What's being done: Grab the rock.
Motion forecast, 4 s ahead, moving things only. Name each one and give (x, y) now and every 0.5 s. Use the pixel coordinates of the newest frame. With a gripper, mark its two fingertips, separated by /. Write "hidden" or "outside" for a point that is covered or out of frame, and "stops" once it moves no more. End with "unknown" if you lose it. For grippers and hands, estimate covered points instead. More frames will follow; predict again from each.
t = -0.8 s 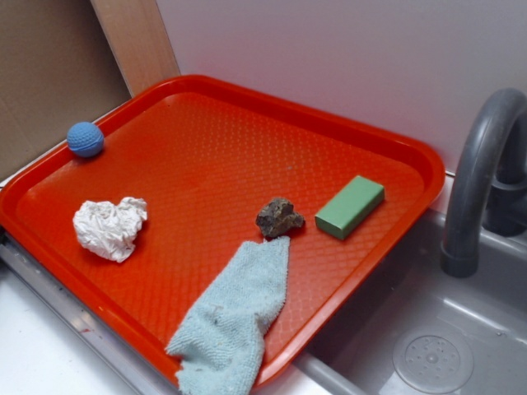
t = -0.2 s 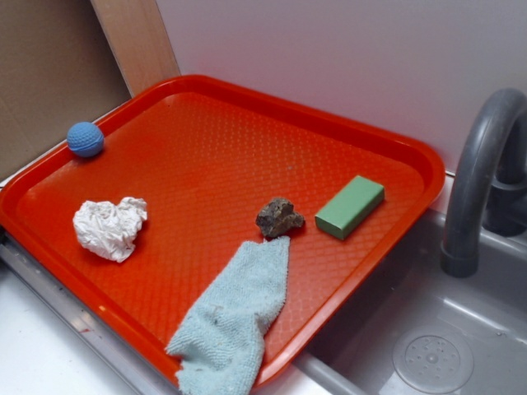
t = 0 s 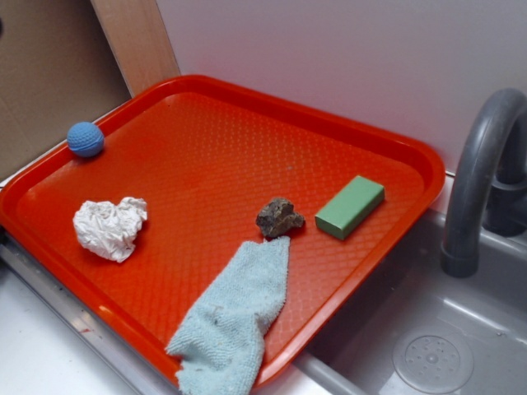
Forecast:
brown rock: (278, 217) (278, 217) (278, 217) (278, 217) (278, 217) hidden hidden (163, 160) (105, 91)
robot's right gripper: outside (95, 54)/(122, 78) (205, 122)/(228, 150) (248, 180)/(275, 219) (246, 193)/(277, 231) (248, 201)/(280, 239) (264, 215)/(288, 242) (183, 165)/(202, 188) (97, 77)/(121, 94)

